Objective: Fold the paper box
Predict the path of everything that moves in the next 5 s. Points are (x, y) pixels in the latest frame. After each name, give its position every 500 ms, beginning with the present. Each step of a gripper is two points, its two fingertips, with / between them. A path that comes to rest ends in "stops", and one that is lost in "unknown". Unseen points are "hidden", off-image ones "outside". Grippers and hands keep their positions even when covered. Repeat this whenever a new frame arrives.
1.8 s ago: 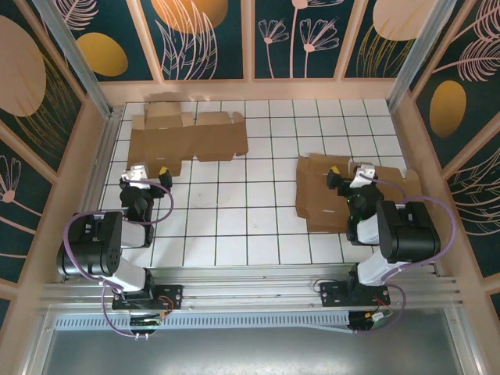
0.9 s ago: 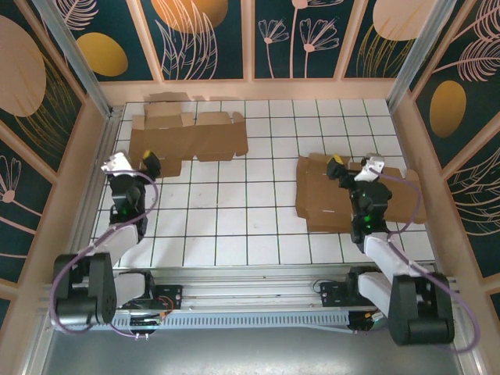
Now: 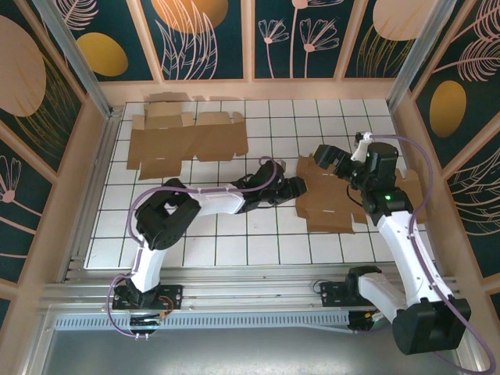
brown cardboard box blank: (353, 194) (353, 194) (318, 170) (293, 178) (282, 183) (281, 174) (286, 171) (289, 172) (286, 171) (280, 171) (279, 173)
robot's left gripper: (291, 193)/(304, 187) (299, 203)/(304, 201) (279, 176)/(279, 176) (244, 166)/(244, 166) (238, 163)/(238, 163) (224, 127)/(238, 137) (205, 132)/(222, 133) (240, 127)/(255, 136) (256, 125)/(269, 137) (255, 129)/(255, 129) (257, 134)/(257, 134)
robot's right gripper: (317, 150)/(338, 159) (321, 148)/(341, 157) (317, 146)/(340, 150) (293, 146)/(310, 126) (284, 140)/(288, 132) (291, 128)/(291, 128) (308, 124)/(308, 124) (330, 136)/(330, 136) (327, 138)/(327, 138) (321, 142)/(321, 142) (297, 145)/(312, 130)

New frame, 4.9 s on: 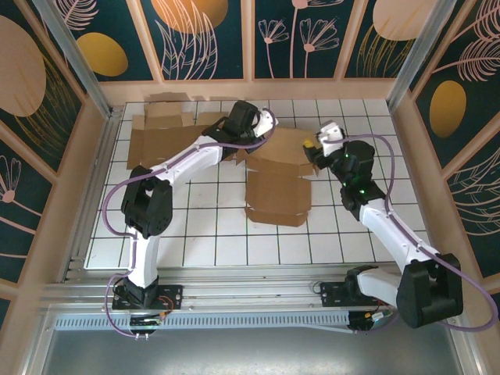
brown cardboard box blank: (279, 173) (281, 174) (284, 176) (284, 178) (282, 181) stops
robot's left gripper: (257, 132)/(257, 132) (260, 137)/(260, 137) (258, 136)/(258, 136) (252, 132)/(259, 139) (243, 136)/(252, 132) (251, 144)/(259, 138) (265, 146)/(271, 142) (265, 144)/(270, 141) (265, 143)/(270, 140) (263, 142)/(270, 139) (260, 142)/(269, 140)
robot's right gripper: (307, 140)/(325, 130) (287, 138)/(292, 122) (295, 135)/(298, 126) (297, 136)/(298, 135) (295, 147)/(295, 146) (296, 151)/(296, 149) (295, 152)/(295, 150) (286, 168)/(291, 154) (282, 121)/(296, 107) (278, 139)/(287, 137) (280, 142)/(288, 141)

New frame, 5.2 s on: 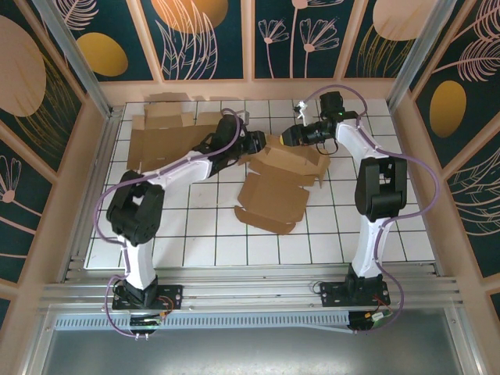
brown cardboard box blank: (280, 181) (280, 180) (280, 180) (280, 180) (282, 180) (283, 183) (281, 194) (279, 207) (278, 213) (277, 213) (276, 205)
robot's left gripper: (252, 140)/(262, 138) (245, 165)/(255, 166) (247, 159)/(260, 160) (250, 167)/(259, 168) (260, 166)/(266, 167) (262, 174)/(269, 176) (264, 175)/(272, 177) (231, 142)/(244, 144) (234, 172)/(248, 173) (236, 177)/(249, 178) (246, 179)/(248, 179)
robot's right gripper: (280, 141)/(288, 140) (281, 140)/(289, 139) (281, 140)/(289, 139) (281, 140)/(289, 139) (282, 141)/(290, 140) (283, 140)/(291, 140) (285, 143)/(294, 143) (286, 152)/(295, 151) (290, 164)/(308, 155) (295, 168)/(301, 163) (296, 161)/(298, 159)

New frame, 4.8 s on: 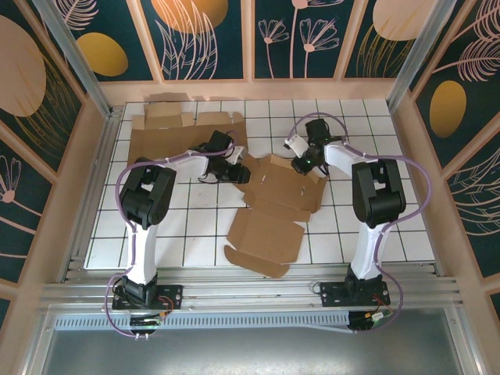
brown cardboard box blank: (276, 213) (276, 193) (278, 186) (281, 183) stops
robot's left gripper: (242, 179)/(248, 180) (248, 165)/(251, 166) (243, 156)/(252, 159) (227, 129)/(237, 134) (248, 138)/(253, 143) (262, 142)/(265, 145) (265, 148)/(268, 151) (268, 161)/(272, 165) (265, 168)/(270, 173) (254, 140)/(264, 149) (246, 120)/(255, 125)
robot's right gripper: (295, 166)/(298, 164) (297, 147)/(298, 145) (301, 142)/(302, 140) (302, 145)/(302, 143) (302, 150)/(302, 148) stops

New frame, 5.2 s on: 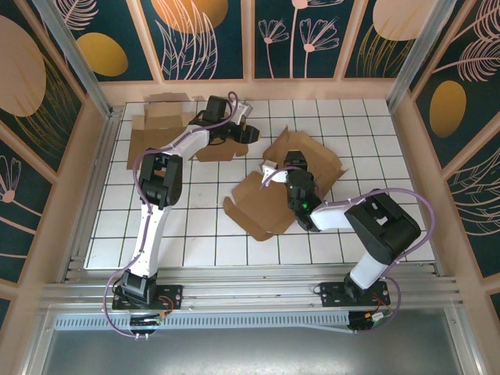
brown cardboard box blank: (284, 182) (285, 182) (285, 182) (285, 182) (284, 179) (293, 173) (306, 168) (302, 167) (299, 163) stops
robot's left gripper: (251, 132)/(259, 135) (247, 146)/(255, 148) (237, 154)/(246, 157) (236, 157)/(246, 159) (236, 156)/(246, 159) (233, 154)/(244, 157) (249, 136)/(255, 143) (257, 136)/(260, 144) (261, 133)/(263, 141) (265, 137)/(266, 144) (273, 138)/(274, 145)
robot's right gripper: (294, 152)/(295, 150) (303, 120)/(321, 102) (310, 150)/(328, 144) (315, 151)/(327, 147) (319, 154)/(320, 154) (320, 131)/(321, 130) (321, 133)/(321, 131) (320, 133)/(321, 132) (310, 127)/(310, 126) (304, 127)/(305, 126) (304, 128)/(304, 127)

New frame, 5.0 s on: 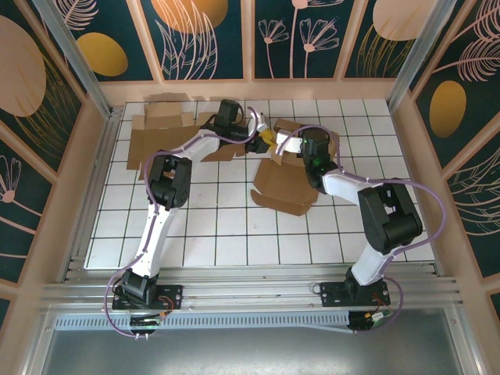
brown cardboard box blank: (297, 166) (297, 163) (298, 162) (298, 162) (291, 160) (278, 165) (275, 175) (272, 185) (269, 189) (270, 180) (273, 171)
robot's left gripper: (273, 138)/(274, 145) (277, 135)/(281, 143) (277, 132)/(283, 140) (279, 130)/(285, 136) (281, 129)/(284, 131) (284, 136)/(285, 136) (278, 152)/(279, 152) (274, 156)/(275, 157) (268, 157)/(271, 161) (266, 153)/(266, 153) (251, 147)/(257, 149)
robot's right gripper: (304, 128)/(304, 127) (304, 128)/(305, 127) (310, 128)/(310, 127) (309, 127)/(309, 126) (305, 135)/(307, 127) (305, 100)/(325, 87) (298, 136)/(310, 142) (282, 155)/(293, 159) (282, 156)/(294, 159) (285, 149)/(302, 154) (313, 122)/(328, 136)

